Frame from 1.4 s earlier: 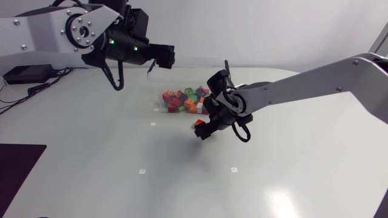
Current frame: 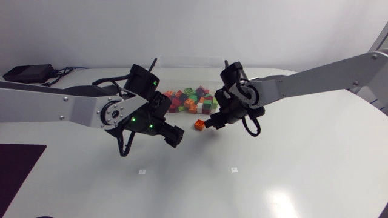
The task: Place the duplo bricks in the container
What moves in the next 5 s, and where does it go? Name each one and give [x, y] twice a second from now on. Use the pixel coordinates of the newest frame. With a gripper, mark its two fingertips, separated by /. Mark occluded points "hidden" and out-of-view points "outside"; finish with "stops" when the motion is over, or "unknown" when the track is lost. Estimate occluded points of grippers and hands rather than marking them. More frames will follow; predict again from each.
orange duplo brick: [199, 125] [199, 125] [199, 125] hidden hidden hidden hidden [199, 125] [199, 125] [193, 111] [185, 94]
red duplo brick: hidden [226, 144] [224, 143] [227, 141] [235, 138] [242, 135] [246, 133] [250, 131] [251, 131] [239, 115] [225, 95]
robot's left gripper: [163, 128]/[183, 140] [164, 130]/[184, 142] [166, 130]/[185, 143] [167, 128]/[186, 141] [183, 127]/[201, 139] [189, 125]/[205, 133] [191, 123]/[206, 129] [194, 125]/[204, 129] [195, 126]/[202, 129] [187, 131]/[194, 134] [180, 107]/[188, 109]
robot's right gripper: [215, 127]/[222, 124] [223, 146]/[230, 143] [219, 144]/[230, 139] [220, 145]/[227, 142] [231, 141]/[238, 138] [240, 135]/[248, 132] [243, 134]/[250, 132] [246, 133]/[253, 131] [247, 133]/[254, 131] [246, 122]/[254, 120] [221, 93]/[228, 91]

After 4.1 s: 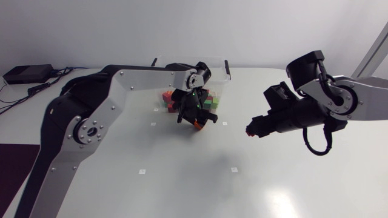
orange duplo brick: [199, 125] [191, 108] [183, 90] [176, 73] [173, 82] [170, 91] [170, 93] stops
red duplo brick: [251, 131] [236, 111] [222, 91] [207, 71] [211, 82] [215, 92] [215, 96] stops
robot's left gripper: [195, 126]/[202, 129] [185, 127]/[193, 130] [179, 103]/[187, 105] [171, 75]/[179, 76] [167, 57]/[175, 57] [159, 62]/[179, 63] [131, 34]/[157, 33] [89, 38]/[121, 41] [55, 63]/[90, 68] [39, 94]/[77, 99] [37, 116]/[74, 120]
robot's right gripper: [247, 133]/[254, 131] [244, 113]/[252, 111] [217, 89]/[225, 87] [203, 73]/[211, 71] [200, 69]/[207, 68] [198, 68]/[216, 65] [219, 53]/[244, 47] [261, 61]/[292, 54] [296, 80]/[332, 73] [309, 104]/[348, 97] [311, 123]/[350, 118]

